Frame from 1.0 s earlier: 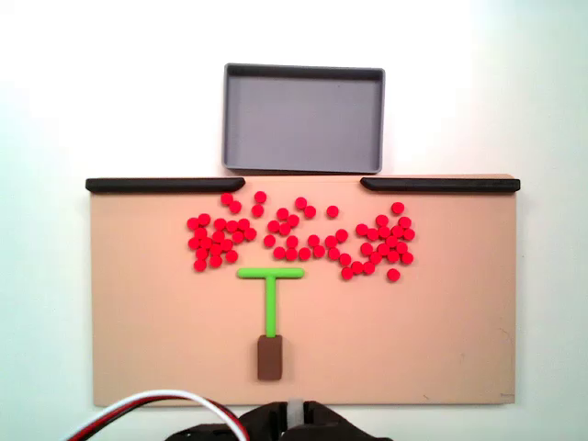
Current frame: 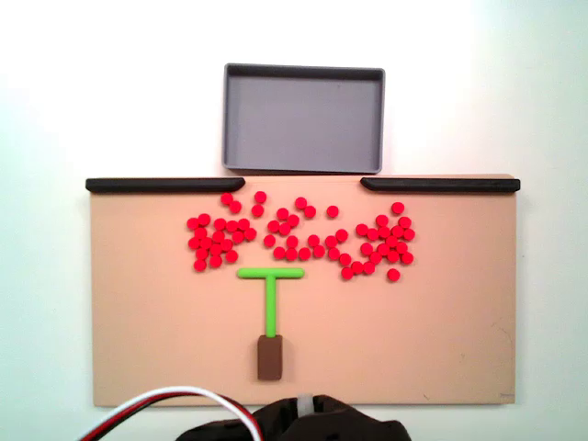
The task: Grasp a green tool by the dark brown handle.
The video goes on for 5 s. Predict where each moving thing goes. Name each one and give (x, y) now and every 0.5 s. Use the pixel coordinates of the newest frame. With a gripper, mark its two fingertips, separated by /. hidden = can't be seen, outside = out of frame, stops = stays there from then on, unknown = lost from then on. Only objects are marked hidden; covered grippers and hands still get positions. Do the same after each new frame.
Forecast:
gripper: (300, 396)/(309, 396) (299, 396)/(308, 396) (300, 389)/(309, 389) (275, 362)/(282, 362) (274, 364)/(281, 364) (275, 376)/(282, 376) (276, 367)/(283, 367) (271, 361)/(283, 361) (262, 362)/(283, 363) (253, 364)/(285, 364) (249, 358)/(289, 357)

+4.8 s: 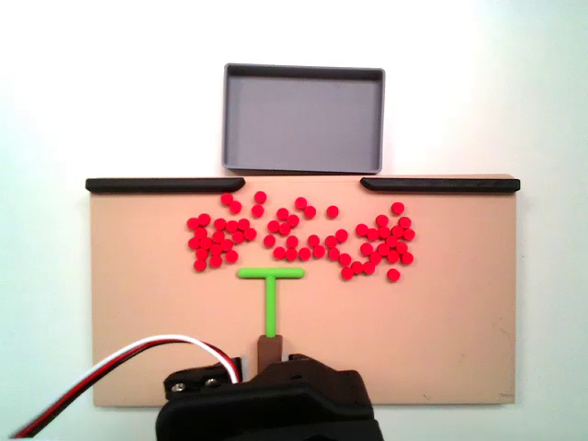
green T-shaped tool with brown handle: (270, 323) (270, 323) (270, 323) (270, 323) (271, 323) (271, 323) (270, 323) (277, 331) (298, 352) (311, 364) (308, 363)
gripper: (246, 356)/(286, 356) (254, 360)/(293, 357) (251, 358)/(290, 356) (249, 355)/(287, 355) (252, 353)/(287, 353) (256, 352)/(287, 351) (257, 352)/(286, 350) (266, 362)/(295, 360) (288, 386)/(319, 382) (300, 399)/(331, 395) (293, 397)/(325, 396)

